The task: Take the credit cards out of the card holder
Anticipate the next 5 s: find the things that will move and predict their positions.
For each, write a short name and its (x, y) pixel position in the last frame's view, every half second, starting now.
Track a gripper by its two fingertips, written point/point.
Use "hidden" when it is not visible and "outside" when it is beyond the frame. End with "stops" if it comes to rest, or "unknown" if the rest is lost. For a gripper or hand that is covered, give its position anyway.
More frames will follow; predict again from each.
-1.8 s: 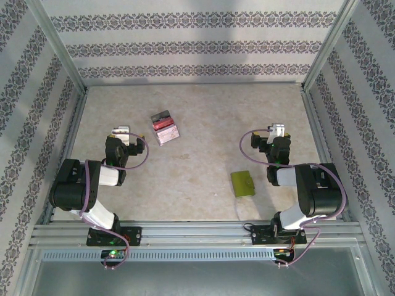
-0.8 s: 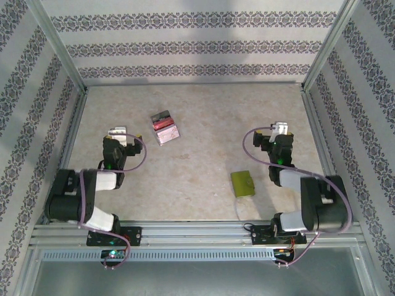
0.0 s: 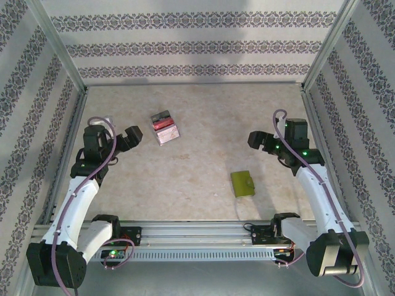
green card holder: (243, 184) (243, 184) (243, 184) (238, 183) (234, 182) (224, 181) (211, 180) (209, 179) (209, 179) (209, 172) (209, 164)
robot's left gripper: (121, 138)/(138, 130) (153, 157)/(166, 152) (179, 169)/(192, 167) (179, 165)/(193, 163) (176, 163)/(190, 160) (176, 163)/(190, 160) (178, 165)/(190, 162) (182, 171)/(193, 168) stops
robot's right gripper: (252, 138)/(271, 143) (244, 161)/(262, 166) (239, 177)/(258, 183) (230, 179)/(249, 185) (223, 181)/(243, 185) (211, 178)/(229, 181) (204, 177)/(219, 180) (213, 175)/(225, 179) (212, 177)/(220, 180) (213, 178)/(217, 180) (211, 176)/(211, 176)

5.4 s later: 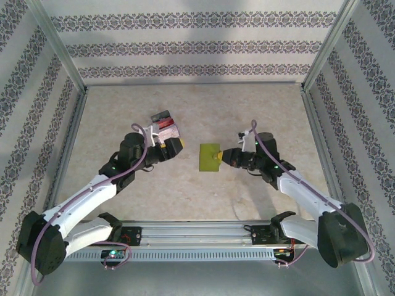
green card holder: (210, 157) (208, 147) (205, 137) (202, 130) (193, 134) (184, 139) (186, 142) (188, 143) stops
robot's left gripper: (173, 147)/(184, 143) (184, 128)/(190, 130) (196, 129)/(200, 130) (197, 129)/(198, 129) (179, 136)/(181, 136) (181, 141)/(182, 140) (183, 143)/(185, 143) stops
robot's right gripper: (219, 156)/(219, 156) (225, 125)/(225, 125) (216, 127)/(216, 127) (216, 127)/(216, 127) (216, 132)/(222, 134) (204, 141)/(212, 142) (197, 142)/(204, 143) (192, 143)/(200, 143) (192, 143)/(198, 143) stops

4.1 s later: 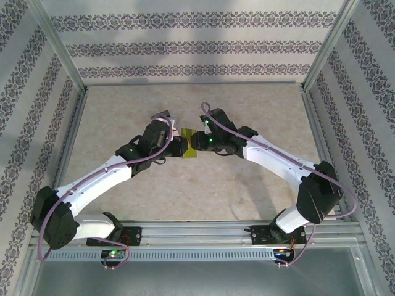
green card holder: (188, 143) (187, 144) (188, 145) (190, 145) (189, 141) (188, 135) (191, 132) (195, 132) (198, 132) (200, 132) (202, 132)
robot's left gripper: (186, 144)/(188, 144) (186, 144)/(187, 144) (185, 145)/(187, 145) (187, 146)/(189, 146) (186, 143)/(188, 143) (180, 134)/(182, 134) (187, 133)/(188, 132) (190, 133)/(191, 133) (192, 132)/(193, 132) (195, 133)/(196, 133) (197, 133)/(197, 133)
robot's right gripper: (193, 143)/(199, 143) (194, 143)/(197, 143) (196, 144)/(196, 144) (202, 145)/(202, 145) (214, 140)/(221, 142) (221, 133)/(232, 136) (209, 135)/(217, 136) (207, 130)/(214, 131) (213, 131)/(218, 132) (212, 131)/(214, 131) (213, 132)/(214, 132)

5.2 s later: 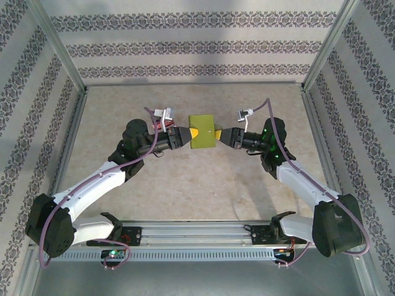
green card holder: (202, 131) (205, 131) (204, 130) (200, 139) (200, 154) (197, 163) (197, 163) (198, 164) (200, 167) stops
robot's left gripper: (197, 132)/(197, 132) (199, 132)/(200, 132) (199, 129)/(201, 129) (194, 142)/(200, 140) (188, 159)/(198, 155) (186, 161)/(196, 157) (172, 158)/(184, 154) (177, 160)/(184, 158) (183, 163)/(187, 162) (184, 162)/(188, 161) (186, 165)/(190, 163)
robot's right gripper: (214, 134)/(214, 134) (215, 133)/(215, 133) (213, 130)/(213, 130) (209, 139)/(209, 139) (207, 155)/(207, 155) (208, 161)/(208, 161) (209, 159)/(209, 159) (211, 162)/(211, 162) (217, 168)/(217, 168) stops

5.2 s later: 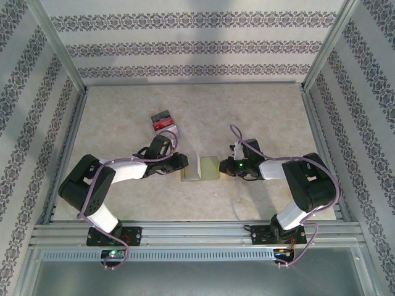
robot's left gripper: (184, 165)/(188, 163) (185, 166)/(188, 165) (195, 166)/(198, 165) (209, 164)/(213, 163) (212, 163)/(218, 161) (186, 156)/(192, 154) (184, 169)/(188, 168) (188, 168)/(191, 167) (197, 167)/(199, 166) (210, 162)/(212, 162) (225, 161)/(227, 161)
robot's right gripper: (218, 169)/(218, 169) (218, 169)/(218, 169) (218, 169)/(218, 169) (218, 163)/(223, 165) (222, 160)/(228, 162) (211, 163)/(214, 164) (210, 166)/(213, 167) (211, 167)/(214, 168) (211, 167)/(214, 168) (219, 161)/(221, 162) (229, 156)/(235, 159)

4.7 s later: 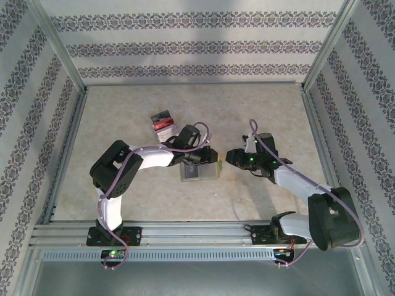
robot's left gripper: (217, 161)/(219, 160) (222, 160)/(225, 159) (191, 168)/(194, 167) (187, 169)/(190, 168) (193, 168)/(196, 167) (210, 163)/(212, 163) (220, 164)/(223, 164) (209, 151)/(213, 151) (173, 161)/(180, 159) (180, 169)/(182, 168) (185, 167)/(185, 167)
robot's right gripper: (225, 157)/(228, 159) (230, 157)/(235, 159) (215, 162)/(219, 164) (213, 162)/(218, 163) (214, 161)/(218, 163) (217, 156)/(222, 157) (228, 152)/(233, 154) (225, 153)/(230, 156) (211, 156)/(216, 158) (207, 158)/(212, 160) (207, 159)/(212, 161)

